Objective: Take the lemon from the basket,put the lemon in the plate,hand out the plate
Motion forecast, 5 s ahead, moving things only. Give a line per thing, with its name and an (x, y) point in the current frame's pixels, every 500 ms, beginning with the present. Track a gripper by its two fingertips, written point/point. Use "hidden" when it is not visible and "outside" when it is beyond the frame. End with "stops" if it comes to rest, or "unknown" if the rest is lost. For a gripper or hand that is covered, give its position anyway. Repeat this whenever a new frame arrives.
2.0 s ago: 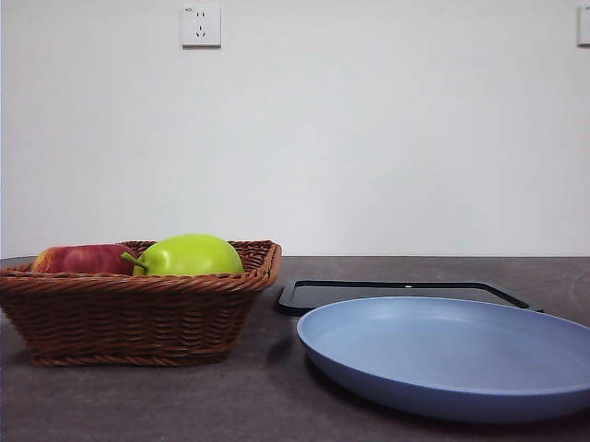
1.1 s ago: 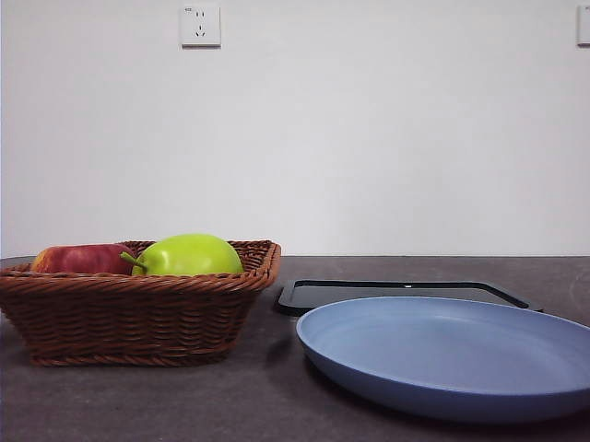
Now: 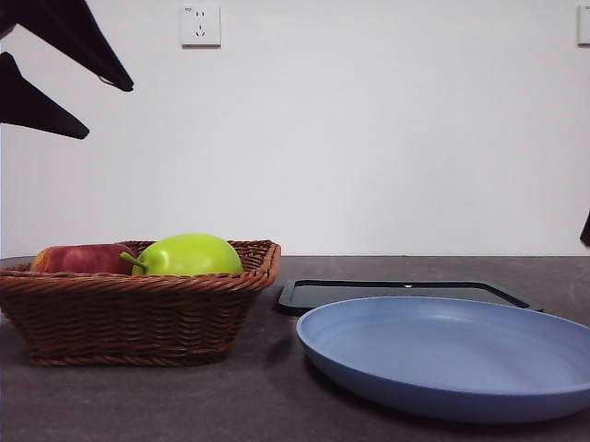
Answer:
blue plate: (459, 357) (459, 357) (450, 337) (463, 292) (470, 277) (463, 264) (454, 276) (454, 276) (453, 277) (450, 275) (421, 244)
yellow lemon: hidden hidden hidden hidden hidden (179, 221) (343, 36) (436, 191) (461, 225) (503, 239) (442, 220)
left gripper: (87, 134)/(131, 88) (93, 133)/(139, 83) (93, 142)/(143, 97) (151, 175)/(199, 164) (155, 269)/(195, 265) (164, 221)/(205, 225) (315, 46)/(377, 14) (406, 191)/(478, 191) (414, 207)/(490, 209) (354, 129)/(423, 99) outside
right gripper: (583, 241)/(588, 253) (563, 351)/(588, 370) (571, 334)/(588, 349) outside outside outside (581, 283)/(588, 296) (581, 283)/(588, 296) (582, 281)/(588, 295) (586, 273)/(588, 286) (511, 231)/(521, 242)

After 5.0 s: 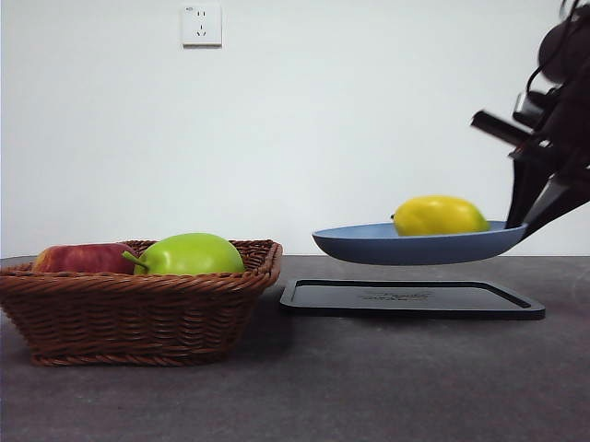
blue plate: (419, 243) (404, 285) stops
yellow lemon: (440, 219) (422, 268) stops
right gripper: (508, 229)/(518, 240) (481, 278)/(492, 285) (464, 239)/(495, 253) (466, 121)/(478, 124) outside (535, 15)/(539, 23) stops

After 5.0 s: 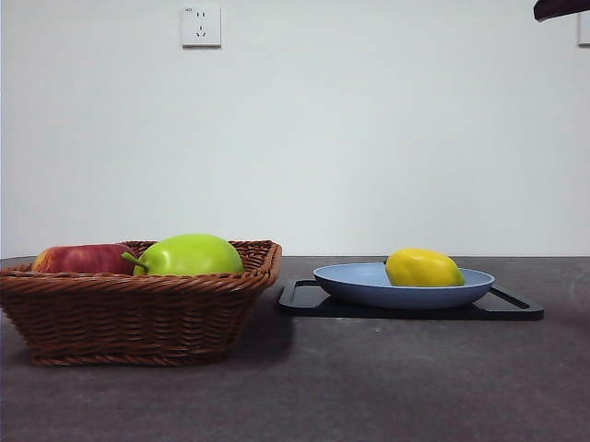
right gripper: (535, 12)/(538, 21) (535, 12)/(539, 21) (549, 16)/(553, 24) outside outside outside outside outside outside outside outside

